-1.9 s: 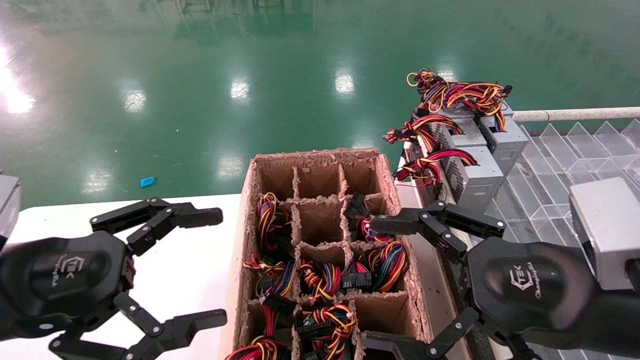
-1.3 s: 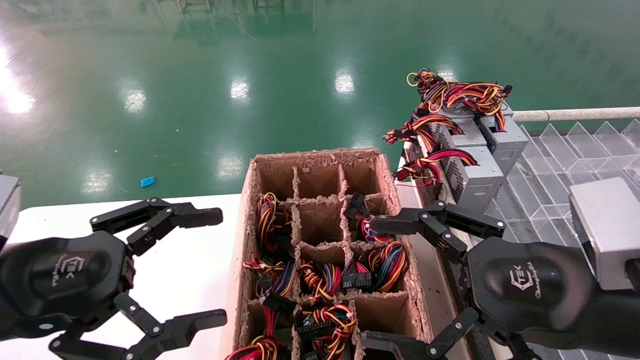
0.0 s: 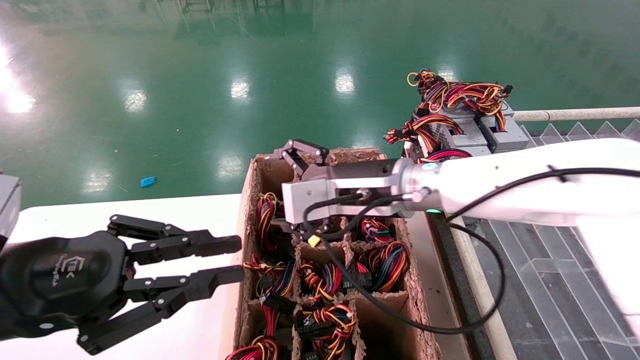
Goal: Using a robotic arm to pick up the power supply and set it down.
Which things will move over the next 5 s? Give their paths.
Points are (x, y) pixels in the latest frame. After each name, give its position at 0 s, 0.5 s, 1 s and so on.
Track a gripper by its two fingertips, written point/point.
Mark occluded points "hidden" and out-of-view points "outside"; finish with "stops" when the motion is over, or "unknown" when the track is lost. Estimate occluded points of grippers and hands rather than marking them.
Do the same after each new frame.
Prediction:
grey power supply with colored cables: (277, 238) (277, 238) (277, 238) (277, 238) (279, 221) (282, 204) (290, 158) (335, 117) (414, 141) (474, 193) (512, 220)
robot's left gripper: (242, 277)/(240, 244) (243, 264)/(242, 256) stops
robot's right gripper: (288, 228)/(283, 180) (284, 229)/(277, 185) (281, 237)/(275, 198) (279, 233)/(275, 209) (275, 220)/(274, 211) (281, 176)/(281, 173) (300, 63)/(301, 58) outside (472, 3)/outside (556, 86)/(559, 79) (601, 119)/(604, 113)

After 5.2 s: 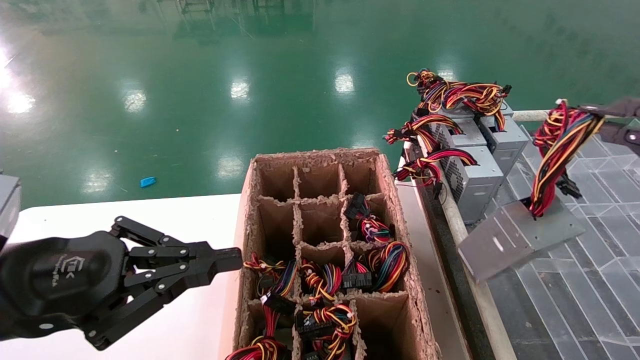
grey power supply with colored cables: (526, 222) (504, 218) (534, 201) (531, 209) (516, 212) (498, 208) stops
robot's right gripper: (598, 126)/(601, 121) (596, 134)/(597, 129) (623, 125)/(625, 121) (618, 135)/(620, 132) (568, 131)/(569, 128) (537, 138)/(538, 135) (515, 150)/(515, 147) (514, 161)/(516, 151) (531, 169)/(538, 140) (520, 158)/(539, 107) (482, 174)/(503, 115)

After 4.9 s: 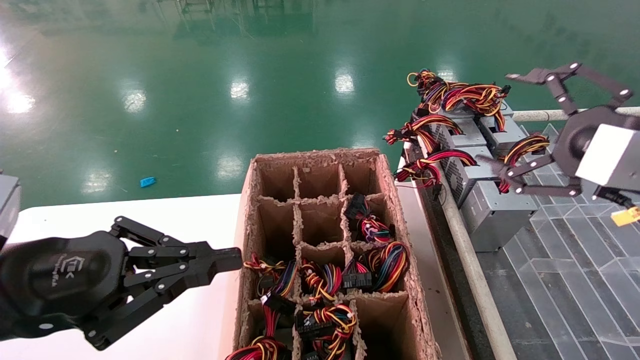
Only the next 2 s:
robot's left gripper: (243, 262)/(243, 257) (243, 263)/(243, 257) (243, 273)/(241, 248) (236, 296)/(233, 230) (228, 312)/(224, 220)
robot's right gripper: (491, 166)/(514, 108) (447, 207)/(465, 146) (414, 254)/(428, 185) (393, 309)/(400, 228) (388, 350)/(387, 255)

